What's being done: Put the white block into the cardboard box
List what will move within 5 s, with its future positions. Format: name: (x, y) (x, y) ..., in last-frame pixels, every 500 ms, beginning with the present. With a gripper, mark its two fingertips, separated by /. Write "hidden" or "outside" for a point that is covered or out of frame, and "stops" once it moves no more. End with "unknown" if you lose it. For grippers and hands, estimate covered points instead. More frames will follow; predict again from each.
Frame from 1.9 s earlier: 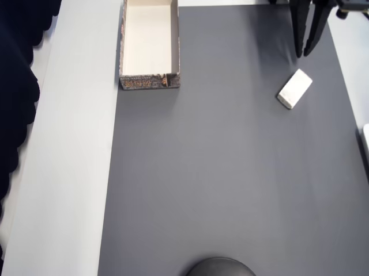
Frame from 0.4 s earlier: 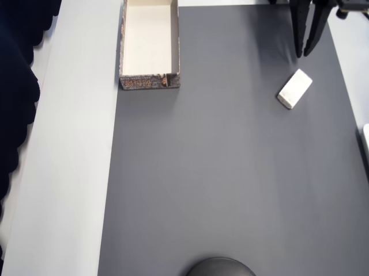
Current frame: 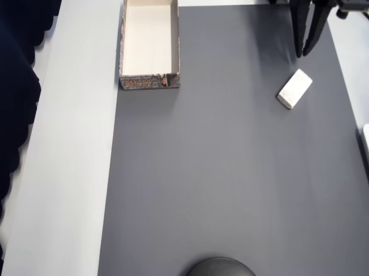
black gripper: (299, 57)/(304, 56) (299, 57)/(304, 55) (300, 43)/(306, 41) (299, 56)/(304, 55) (299, 71)/(304, 70) (300, 80)/(306, 80) (301, 74)/(305, 75) (300, 69)/(305, 71) (298, 64)/(311, 71) (295, 64)/(315, 76) (292, 67)/(315, 82)

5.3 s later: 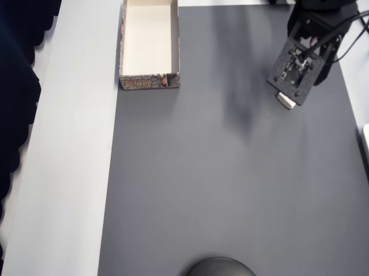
white block: (295, 89) (295, 89) (295, 89) (295, 89) (295, 89) (295, 89) (295, 89) (292, 86) (290, 78) (281, 48) (242, 27)
black gripper: (290, 69)/(315, 85) (288, 75)/(313, 93) (287, 81)/(311, 101) (286, 83)/(309, 103) (285, 85)/(307, 106) (283, 84)/(305, 105) (284, 84)/(300, 103) (285, 84)/(298, 94) (285, 76)/(298, 86) (275, 48)/(290, 60) (235, 24)/(248, 38)

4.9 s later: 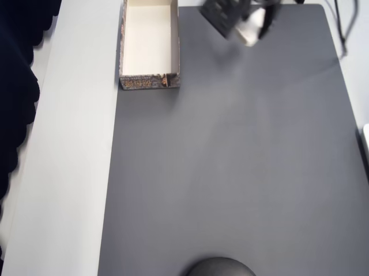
white block: (253, 28) (199, 26) (167, 17) (159, 18) (155, 14) (153, 16) (151, 24) (149, 39) (148, 45) (148, 48) (148, 50)
black gripper: (246, 25)/(260, 39) (192, 22)/(202, 35) (161, 14)/(169, 28) (152, 16)/(161, 29) (147, 13)/(162, 19) (144, 18)/(162, 18) (142, 28)/(160, 26) (139, 43)/(158, 41) (136, 45)/(160, 43) (133, 44)/(162, 43) (149, 40)/(179, 39)

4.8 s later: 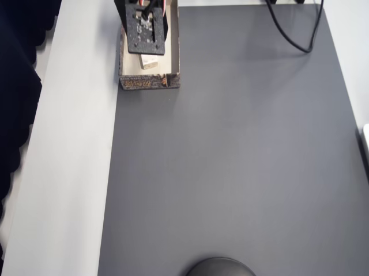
black gripper: (131, 44)/(164, 43) (177, 34)/(201, 33) (223, 25)/(239, 24) (269, 15)/(276, 14) (280, 29)/(286, 28) (290, 42)/(296, 41) (298, 54)/(304, 53) (298, 57)/(303, 55) (296, 54)/(301, 52) stops

